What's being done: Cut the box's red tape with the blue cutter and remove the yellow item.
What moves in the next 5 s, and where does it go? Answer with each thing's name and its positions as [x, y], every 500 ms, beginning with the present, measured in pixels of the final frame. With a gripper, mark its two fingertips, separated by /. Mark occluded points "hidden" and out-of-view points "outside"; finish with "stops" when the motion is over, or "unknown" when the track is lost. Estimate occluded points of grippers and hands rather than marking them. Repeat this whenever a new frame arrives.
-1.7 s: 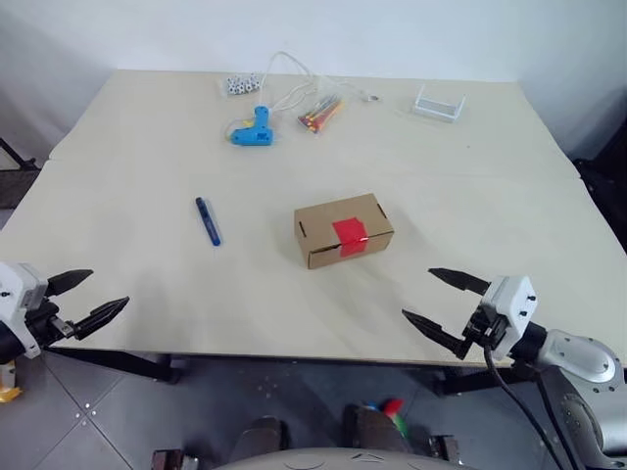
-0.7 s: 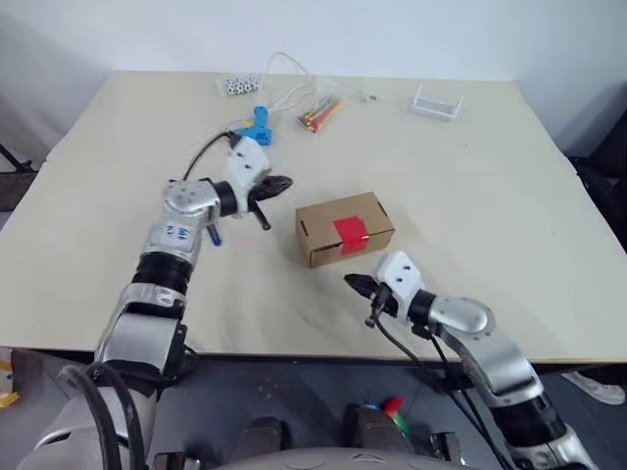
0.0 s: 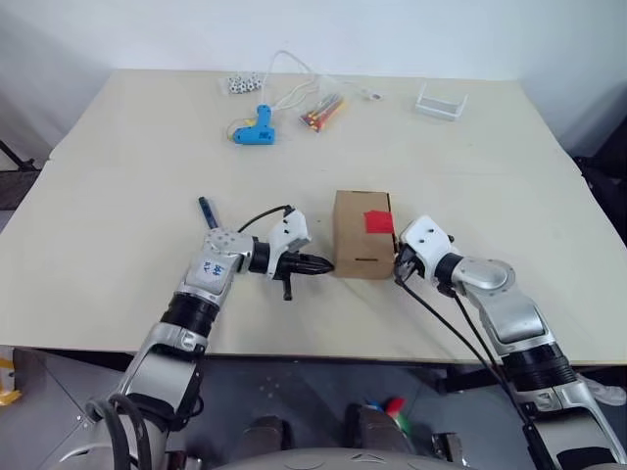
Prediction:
cardboard box with red tape: [364, 235] [362, 239] [360, 243] [354, 249] [351, 251] [355, 252] [358, 252] [364, 253] [365, 253] [364, 253] [360, 252]
left gripper: [334, 265]/[334, 268] [340, 274]/[340, 277] [346, 283]/[346, 286] [295, 276]/[302, 283] [160, 247]/[184, 264] [53, 296]/[107, 303] [145, 272]/[182, 270] [209, 243]/[233, 238] [218, 237]/[237, 233] [220, 234]/[231, 231] [218, 233]/[224, 234]
right gripper: [394, 258]/[393, 262] [392, 248]/[391, 252] [391, 238]/[390, 242] [401, 232]/[396, 245] [440, 220]/[424, 259] [435, 208]/[419, 265] [457, 231]/[445, 290] [472, 245]/[458, 304] [470, 244]/[453, 302] [470, 242]/[451, 298] [466, 246]/[448, 302]

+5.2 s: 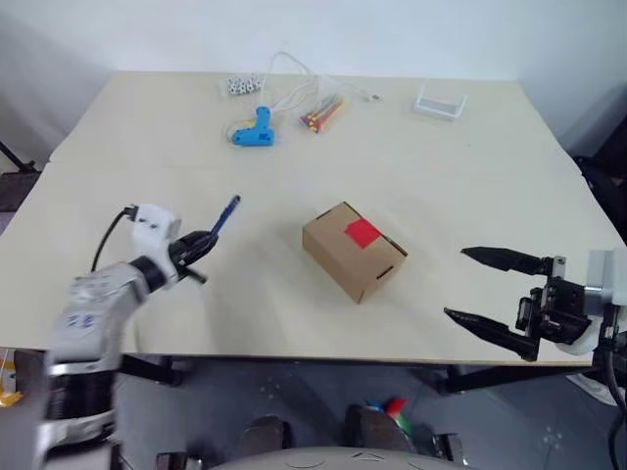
blue cutter: [222, 220] [295, 320] [311, 319] [326, 318] [339, 320] [335, 319] [333, 321] [334, 325] [335, 325] [335, 325] [331, 317]
left gripper: [212, 232]/[218, 237] [280, 309]/[278, 319] [298, 311]/[296, 320] [316, 312]/[314, 321] [328, 315]/[325, 325] [325, 314]/[324, 328] [324, 316]/[324, 328] [326, 321]/[324, 327] [327, 321]/[325, 327] [327, 321]/[325, 327] [316, 308]/[315, 317]
right gripper: [460, 251]/[444, 309] [418, 322]/[415, 357] [397, 321]/[395, 345] [376, 320]/[375, 333] [363, 318]/[364, 323] [382, 319]/[382, 322] [382, 321]/[382, 324] [368, 325]/[368, 329] [351, 321]/[351, 325] [331, 318]/[331, 322] [376, 307]/[368, 329]

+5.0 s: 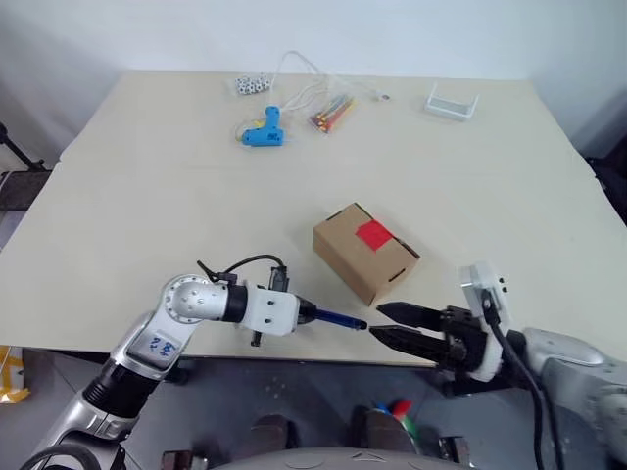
blue cutter: [331, 317] [344, 301] [357, 285] [355, 286] [354, 287] [353, 288] [374, 291] [483, 282] [477, 237] [422, 215] [407, 205]
left gripper: [316, 308]/[315, 317] [333, 293]/[331, 303] [349, 277]/[347, 288] [348, 278]/[346, 289] [346, 280]/[344, 290] [346, 283]/[344, 296] [324, 280]/[326, 313] [286, 253]/[286, 261] [321, 231]/[321, 234] [340, 225]/[340, 228] [349, 227]/[349, 230]
right gripper: [376, 307]/[368, 329] [367, 298]/[361, 312] [358, 289]/[355, 295] [356, 289]/[353, 295] [353, 288]/[351, 293] [354, 288]/[352, 293] [385, 291]/[383, 296] [511, 287]/[509, 292] [504, 240]/[502, 246] [438, 214]/[436, 220] [419, 204]/[417, 210]

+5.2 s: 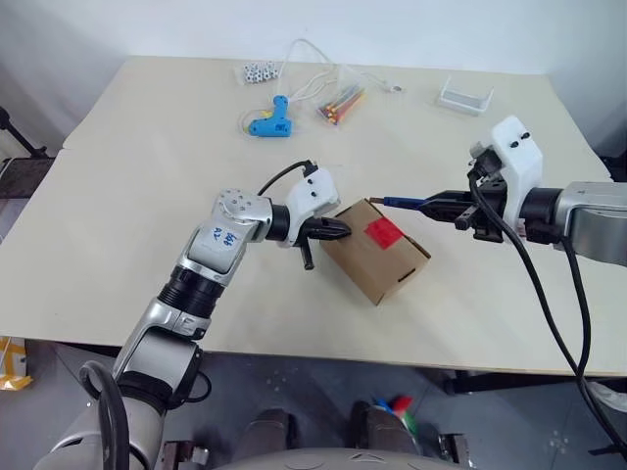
blue cutter: [409, 204] [406, 211] [404, 210] [405, 214] [410, 221] [415, 225] [423, 232] [431, 243] [441, 253] [468, 254] [566, 204]
right gripper: [421, 203]/[419, 209] [419, 212]/[417, 218] [418, 210]/[416, 216] [419, 214]/[417, 220] [426, 222]/[422, 228] [433, 228]/[429, 235] [445, 241]/[439, 249] [453, 258]/[446, 266] [461, 271]/[454, 280] [490, 274]/[484, 283] [573, 233]/[566, 238]

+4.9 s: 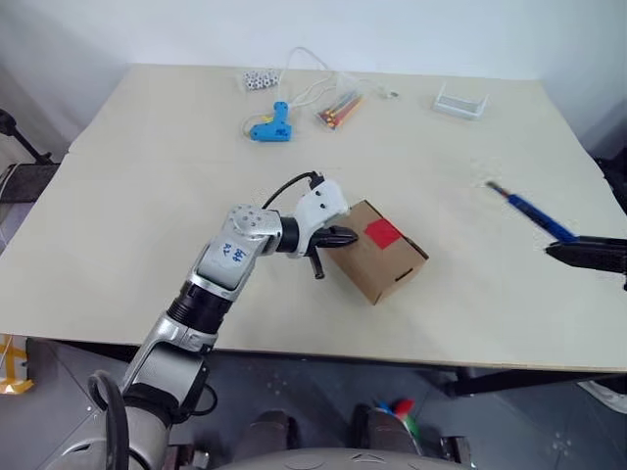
cardboard box with red tape: [372, 251] [367, 250] [363, 250] [354, 259] [346, 289] [343, 292] [343, 294] [343, 294] [343, 294] [339, 293] [336, 292]
blue cutter: [534, 213] hidden hidden [535, 268] [535, 268] [536, 268] [536, 268] [535, 268] [534, 270] [524, 269] [517, 266]
left gripper: [358, 236]/[358, 239] [334, 246]/[334, 249] [309, 263]/[309, 266] [319, 261]/[319, 264] [310, 290]/[310, 293] [283, 277]/[283, 280] [343, 251]/[342, 255] [343, 259]/[342, 263] [336, 268]/[335, 272] [332, 268]/[331, 272] [330, 267]/[329, 271]
right gripper: [552, 244]/[545, 250] [518, 233]/[514, 238] [450, 234]/[449, 238] [389, 260]/[389, 265] [378, 289]/[378, 294] [417, 288]/[410, 299] [391, 264]/[368, 279] [389, 275]/[367, 288] [397, 280]/[371, 293] [391, 274]/[365, 290] [387, 264]/[358, 282]

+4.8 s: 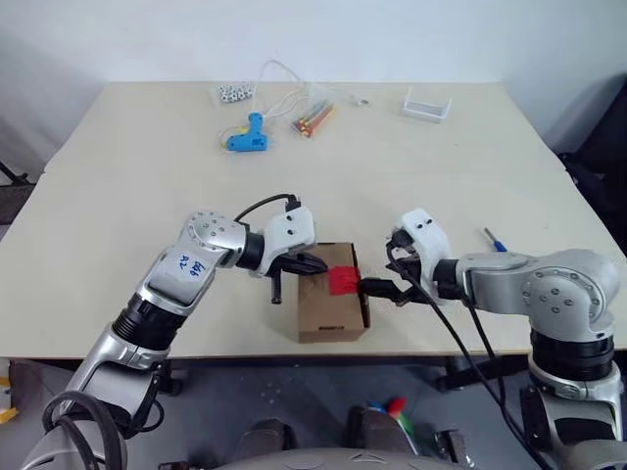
cardboard box with red tape: [333, 292] [340, 292] [348, 293] [356, 295] [361, 296] [358, 296] [356, 296] [356, 295] [366, 293] [392, 288] [386, 286]
blue cutter: [514, 265] [520, 267] [526, 271] [531, 275] hidden hidden [525, 273] [526, 273] [536, 279] [557, 289] [546, 280]
left gripper: [328, 266]/[327, 270] [333, 268]/[332, 272] [333, 273]/[332, 277] [332, 277]/[331, 281] [332, 280]/[331, 284] [330, 280]/[329, 284] [326, 280]/[325, 283] [326, 280]/[325, 283] [337, 279]/[336, 282] [378, 270]/[377, 274] [375, 268]/[374, 272]
right gripper: [385, 266]/[358, 285] [389, 260]/[360, 277] [409, 265]/[379, 280] [429, 270]/[399, 283] [444, 270]/[413, 282] [417, 275]/[398, 283] [377, 283]/[376, 287] [374, 298]/[374, 301] [386, 297]/[386, 301] [436, 284]/[436, 287] [444, 285]/[444, 287]

